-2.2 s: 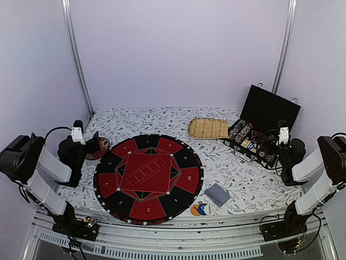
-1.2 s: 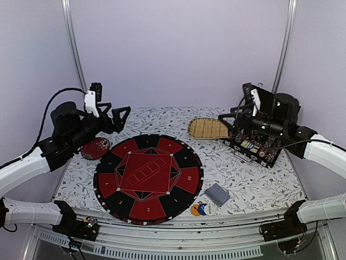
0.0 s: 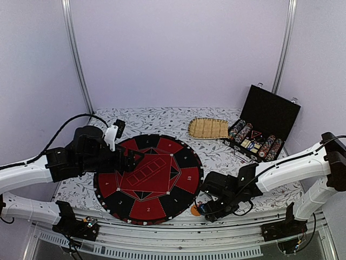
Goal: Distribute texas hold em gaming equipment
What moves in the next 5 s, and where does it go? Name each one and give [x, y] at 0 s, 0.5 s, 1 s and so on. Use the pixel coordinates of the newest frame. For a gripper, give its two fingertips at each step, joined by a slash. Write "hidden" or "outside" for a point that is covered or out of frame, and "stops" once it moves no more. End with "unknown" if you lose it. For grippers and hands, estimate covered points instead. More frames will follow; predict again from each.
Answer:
white dealer button: hidden hidden hidden hidden [192, 172] hidden hidden hidden [184, 168] stops
robot's left gripper: [126, 150]/[144, 155] [124, 148]/[142, 154] [124, 147]/[142, 154] [125, 148]/[143, 155] [128, 150]/[146, 154] [120, 154]/[139, 157] [116, 142]/[135, 144] [121, 145]/[139, 149] [121, 143]/[139, 146] stops
robot's right gripper: [206, 218]/[219, 212] [202, 214]/[212, 209] [204, 215]/[214, 210] [200, 206]/[209, 200] [185, 158]/[194, 153] [178, 151]/[187, 147] [178, 155]/[187, 151] [183, 165]/[192, 161] [182, 170]/[190, 165] [181, 171]/[189, 166] [178, 173]/[192, 164]

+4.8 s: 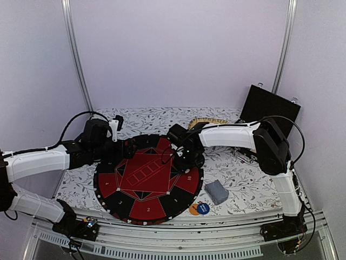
robot's left gripper: [120, 143]/[138, 145] [118, 143]/[137, 145] [118, 143]/[137, 144] [119, 142]/[137, 142] [120, 142]/[138, 142] [120, 142]/[138, 142] [119, 141]/[137, 142] [116, 140]/[134, 140] [116, 140]/[134, 141] [115, 140]/[134, 142] [174, 162]/[183, 185]
robot's right gripper: [179, 173]/[192, 165] [174, 165]/[191, 154] [180, 175]/[193, 162] [194, 212]/[205, 199] [199, 214]/[209, 202] [200, 214]/[207, 205] [200, 211]/[207, 202] [153, 203]/[159, 193] [155, 216]/[161, 206] [154, 219]/[165, 200] [209, 164]/[227, 156]

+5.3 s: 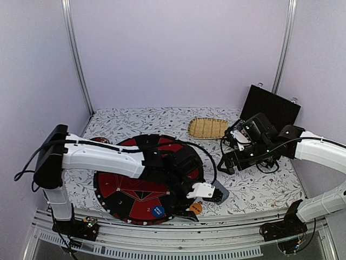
orange big blind button: [196, 209] [196, 209] [196, 209] [195, 211] hidden hidden hidden hidden hidden [97, 179] [97, 179]
robot's left gripper: [205, 197]/[197, 221] [202, 203]/[193, 222] [201, 201]/[193, 217] [198, 206]/[193, 218] [198, 205]/[193, 216] [187, 189]/[186, 200] [122, 175]/[131, 179] [91, 175]/[100, 173] [92, 179]/[101, 178] [89, 178]/[106, 174] [103, 144]/[124, 144]
robot's right gripper: [217, 169]/[235, 162] [218, 174]/[235, 167] [217, 175]/[233, 169] [217, 175]/[233, 169] [217, 175]/[233, 169] [217, 175]/[233, 168] [213, 170]/[229, 162] [213, 170]/[228, 160] [214, 170]/[228, 160] [215, 172]/[230, 162] [218, 171]/[235, 166]

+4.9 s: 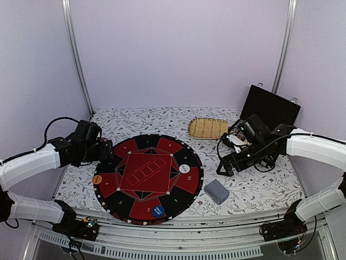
robot's left gripper: [93, 153]/[113, 150] [127, 144]/[147, 151] [133, 147]/[152, 158] [134, 144]/[153, 155] [133, 143]/[152, 155] [130, 141]/[148, 153] [130, 142]/[148, 154] stops
robot's right gripper: [217, 172]/[234, 165] [221, 185]/[238, 184] [216, 188]/[233, 187] [219, 168]/[236, 167] [235, 130]/[248, 127] [237, 136]/[245, 131] [238, 140]/[244, 135] [237, 141]/[243, 137] [235, 142]/[241, 136] stops

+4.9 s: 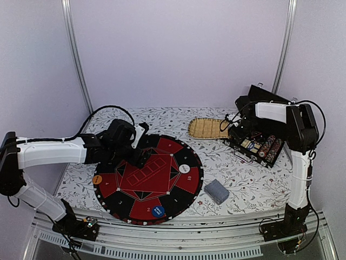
robot's left gripper: [131, 144]/[149, 156] [130, 146]/[148, 158] [130, 146]/[148, 158] [129, 137]/[147, 150] [155, 128]/[170, 145] [182, 141]/[192, 158] [190, 145]/[197, 157] [193, 148]/[197, 155] stops
robot's right gripper: [234, 140]/[241, 135] [234, 140]/[242, 134] [235, 141]/[240, 137] [236, 123]/[243, 121] [211, 132]/[216, 133] [194, 143]/[198, 146] [193, 148]/[197, 152] [191, 148]/[195, 152] [190, 149]/[194, 153] [188, 149]/[192, 153] [188, 149]/[191, 153]

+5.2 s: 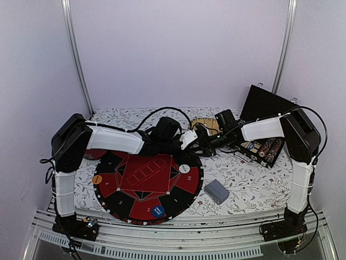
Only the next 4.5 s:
robot's left gripper: [191, 148]/[194, 155] [184, 159]/[187, 165] [181, 161]/[185, 167] [180, 175]/[184, 183] [177, 199]/[180, 207] [170, 202]/[173, 210] [144, 206]/[150, 213] [124, 212]/[131, 217] [124, 211]/[132, 216] [125, 209]/[132, 214]
robot's right gripper: [187, 150]/[191, 154] [187, 156]/[192, 161] [192, 154]/[197, 159] [196, 147]/[203, 150] [200, 146]/[208, 148] [199, 148]/[207, 150] [199, 148]/[206, 150] [199, 147]/[206, 149] [197, 146]/[205, 148] [196, 145]/[204, 146]

